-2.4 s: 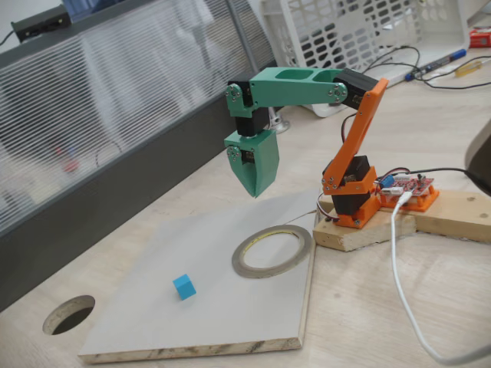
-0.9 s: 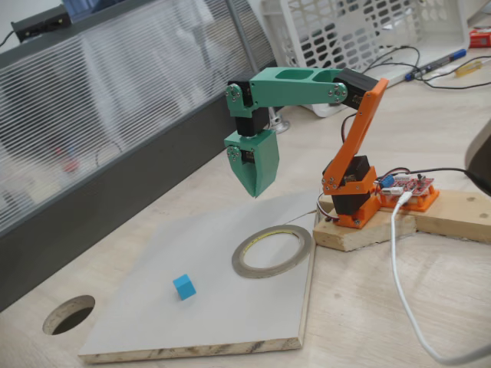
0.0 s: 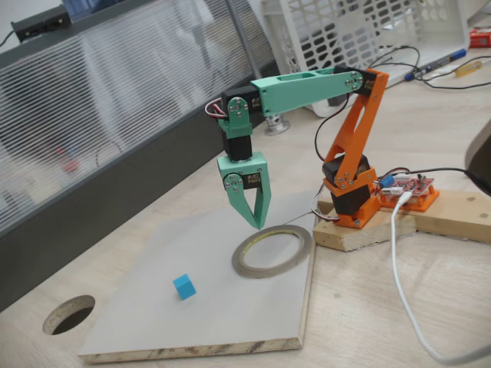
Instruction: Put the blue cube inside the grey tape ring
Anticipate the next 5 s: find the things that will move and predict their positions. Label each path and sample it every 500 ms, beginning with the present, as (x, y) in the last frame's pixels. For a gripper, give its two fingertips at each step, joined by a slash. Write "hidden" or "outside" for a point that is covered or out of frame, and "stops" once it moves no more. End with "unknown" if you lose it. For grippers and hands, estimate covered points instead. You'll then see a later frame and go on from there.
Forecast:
blue cube: (184, 287) (184, 287) (184, 287) (184, 287) (184, 287) (184, 287) (184, 287) (186, 283) (191, 274) (196, 265) (213, 245)
gripper: (257, 242)/(257, 241) (259, 258)/(259, 258) (187, 272)/(187, 272) (185, 272)/(186, 271) (196, 271)/(201, 259) (207, 252)/(222, 214) (217, 277)/(224, 234) (211, 285)/(219, 241) (218, 294)/(221, 272) (195, 306)/(198, 294) (222, 268)/(224, 258)

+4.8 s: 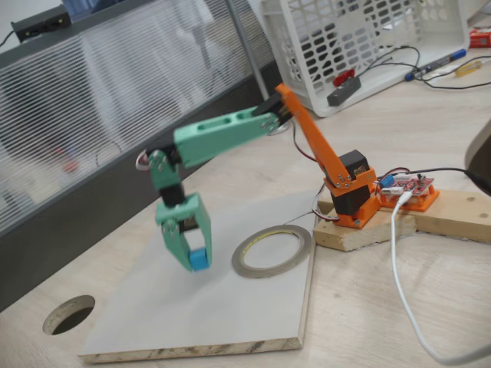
blue cube: (199, 259) (236, 225) (275, 223) (275, 226) (276, 228) (276, 231) (273, 235) (269, 239) stops
gripper: (209, 286)/(211, 275) (244, 243)/(249, 233) (283, 240)/(286, 230) (285, 247)/(288, 238) (284, 248)/(287, 238) (284, 248)/(287, 238) (284, 246)/(290, 226) (283, 245)/(291, 220) (283, 245)/(291, 220) (260, 240)/(263, 233) (246, 229)/(247, 228)

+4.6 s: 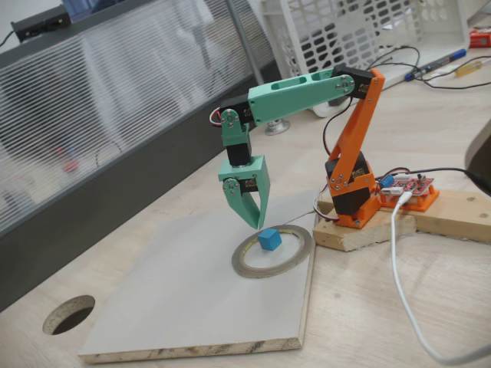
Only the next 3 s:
gripper: (259, 239)/(260, 238) (240, 222)/(241, 221) (268, 215)/(268, 214) (273, 213)/(273, 212) stops

